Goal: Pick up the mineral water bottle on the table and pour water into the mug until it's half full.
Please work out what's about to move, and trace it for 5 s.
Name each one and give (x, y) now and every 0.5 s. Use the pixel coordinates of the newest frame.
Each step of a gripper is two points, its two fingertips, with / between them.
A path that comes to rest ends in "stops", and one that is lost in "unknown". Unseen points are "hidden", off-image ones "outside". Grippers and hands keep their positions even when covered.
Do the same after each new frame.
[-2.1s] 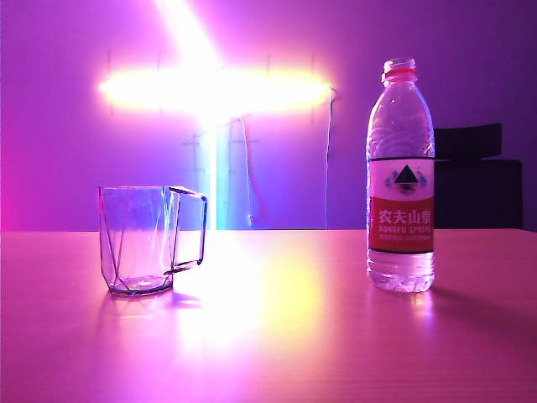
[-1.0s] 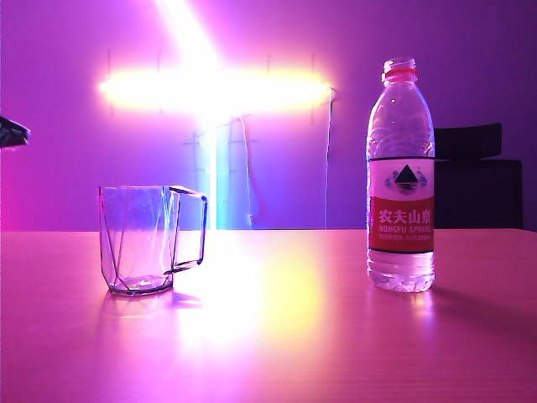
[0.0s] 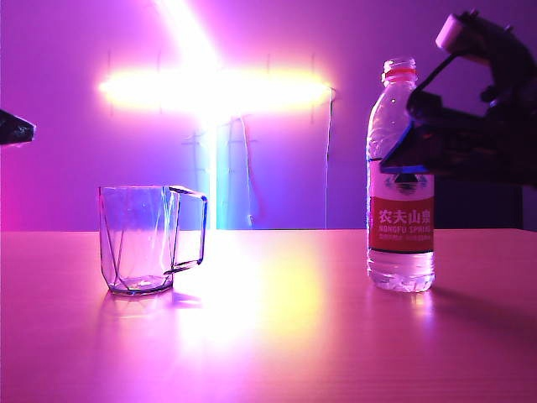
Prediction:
clear water bottle with red label: (401, 176) (401, 176) (401, 176) (402, 177) (386, 168) (300, 122) (260, 138) (250, 153) (250, 157) (252, 156) (253, 153)
robot's left gripper: (33, 130)/(33, 130) (33, 130)/(33, 130) (33, 131)/(33, 131) (33, 131)/(33, 131) (16, 138)/(16, 138) outside stops
robot's right gripper: (385, 165)/(447, 173) (363, 217)/(423, 227) (358, 211)/(416, 221) (371, 212)/(404, 217) (374, 202)/(395, 205) (297, 155)/(315, 152) (257, 186)/(268, 171) (265, 190)/(272, 172) (269, 188)/(273, 169) (273, 186)/(275, 165) (276, 179)/(276, 158)

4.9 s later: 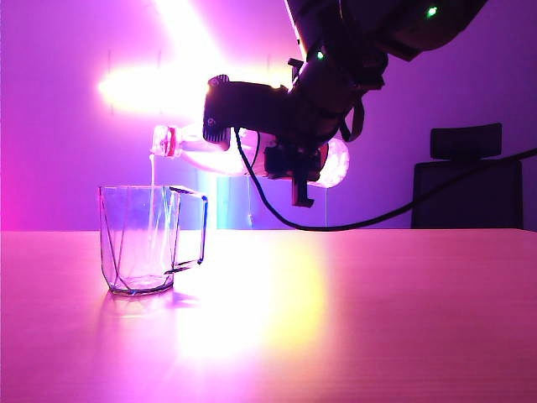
clear water bottle with red label: (252, 153) (255, 154) (259, 154) (264, 154) (264, 154) (264, 152) (267, 156) (261, 152) (274, 148) (331, 165) (355, 175)
robot's right gripper: (275, 179)/(276, 158) (279, 177)/(278, 156) (285, 176)/(283, 155) (289, 175)/(287, 154) (289, 174)/(286, 153) (289, 172)/(286, 151) (288, 182)/(290, 162) (273, 190)/(284, 174) (261, 189)/(278, 187) (306, 200)/(326, 202) (330, 210)/(352, 212)

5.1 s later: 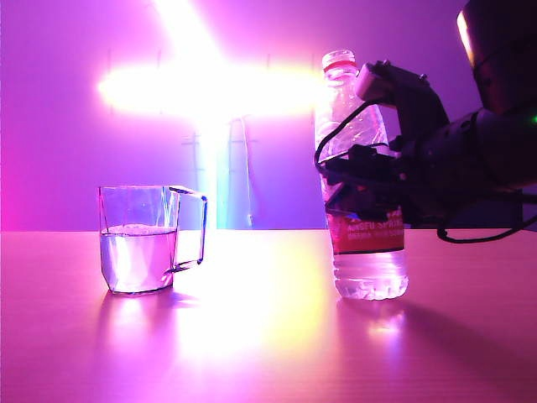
clear water bottle with red label: (358, 176) (365, 176) (374, 175) stops
robot's right gripper: (329, 211)/(353, 213) (329, 216)/(369, 220) (336, 223)/(404, 235) (368, 173)/(438, 194) (367, 105)/(440, 138) (486, 58)/(506, 70) outside outside outside outside outside

